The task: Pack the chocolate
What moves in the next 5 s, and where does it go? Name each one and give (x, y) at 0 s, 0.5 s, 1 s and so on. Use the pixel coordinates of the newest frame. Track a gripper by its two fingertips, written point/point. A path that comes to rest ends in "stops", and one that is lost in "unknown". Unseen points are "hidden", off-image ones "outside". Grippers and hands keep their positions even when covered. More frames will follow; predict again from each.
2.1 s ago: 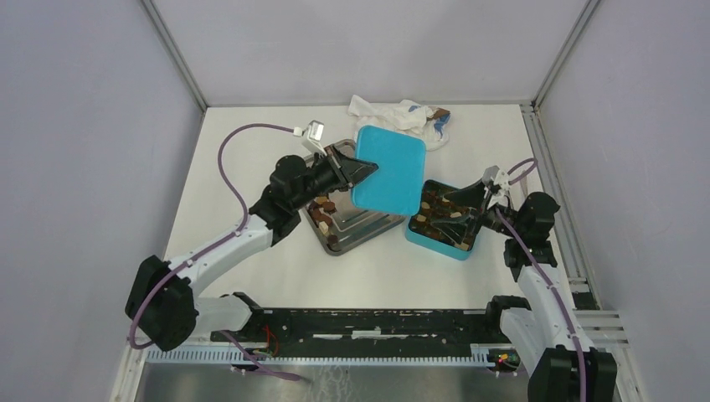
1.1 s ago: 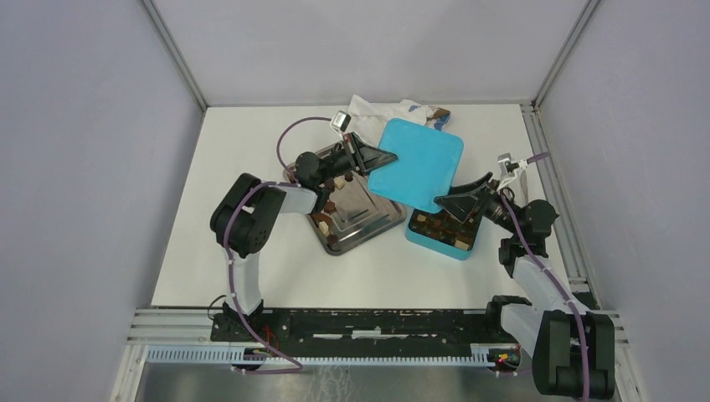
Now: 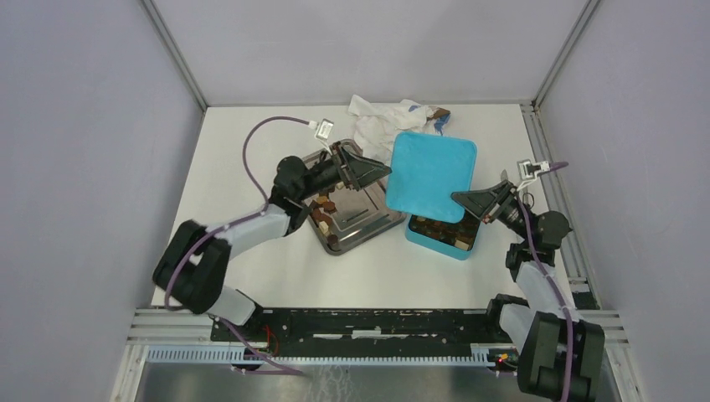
blue square lid: (432, 177) (441, 207) (442, 213) (447, 210) stops
robot's left gripper: (384, 164)/(391, 168) (357, 177)/(375, 179) (389, 196)/(403, 198) (394, 200)/(408, 201) (405, 209)/(418, 211) (413, 213)/(425, 215) stops
robot's right gripper: (453, 192)/(453, 192) (459, 218)/(459, 219) (460, 219)/(460, 220) (465, 217)/(465, 219) (467, 220)/(467, 222) (471, 219)/(475, 225) (482, 214)/(495, 221) (489, 191)/(512, 184) (469, 193)/(488, 176) (466, 205)/(481, 190) (485, 199)/(507, 182)

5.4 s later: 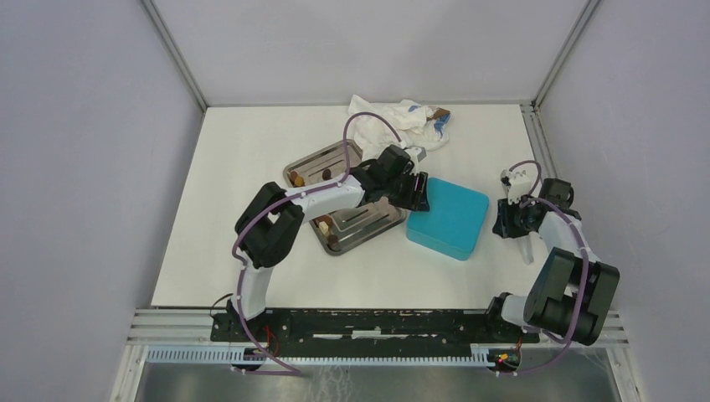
robot's left gripper: (415, 206)/(429, 210) (413, 205)/(428, 209) (414, 208)/(430, 213) (414, 208)/(430, 213) (414, 208)/(433, 214) (411, 206)/(432, 212) (405, 192)/(410, 194) (415, 256)/(419, 256) (412, 240)/(417, 241) (402, 228)/(406, 228) (397, 231)/(400, 231)
robot's right gripper: (493, 228)/(500, 227) (477, 225)/(482, 223) (492, 211)/(511, 204) (467, 220)/(482, 218) (473, 221)/(480, 221) (484, 205)/(507, 196) (489, 166)/(500, 158) (473, 178)/(480, 173) (472, 210)/(477, 205) (487, 221)/(496, 217) (485, 230)/(494, 227)

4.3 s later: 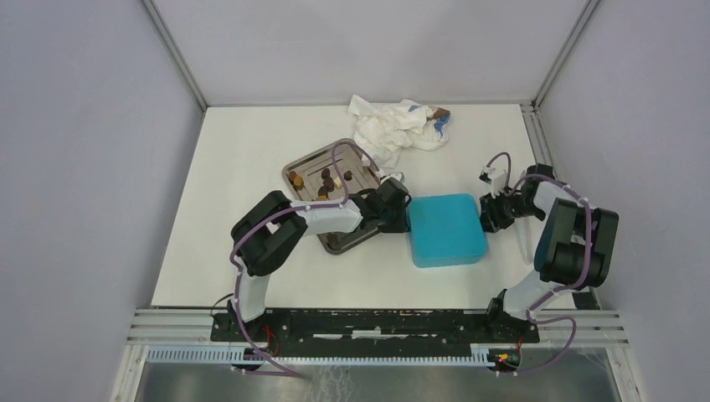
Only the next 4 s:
robot's left gripper: (404, 230)/(409, 230) (392, 229)/(397, 229) (406, 238)/(410, 239) (408, 236)/(412, 236) (403, 229)/(408, 230) (438, 238)/(443, 239) (438, 232)/(443, 234) (432, 228)/(441, 232) (355, 158)/(385, 170)
robot's right gripper: (476, 228)/(483, 223) (492, 217)/(502, 214) (480, 228)/(488, 224) (502, 205)/(517, 198) (483, 216)/(489, 208) (483, 231)/(488, 225) (476, 191)/(478, 189) (473, 204)/(478, 199) (496, 149)/(535, 126)

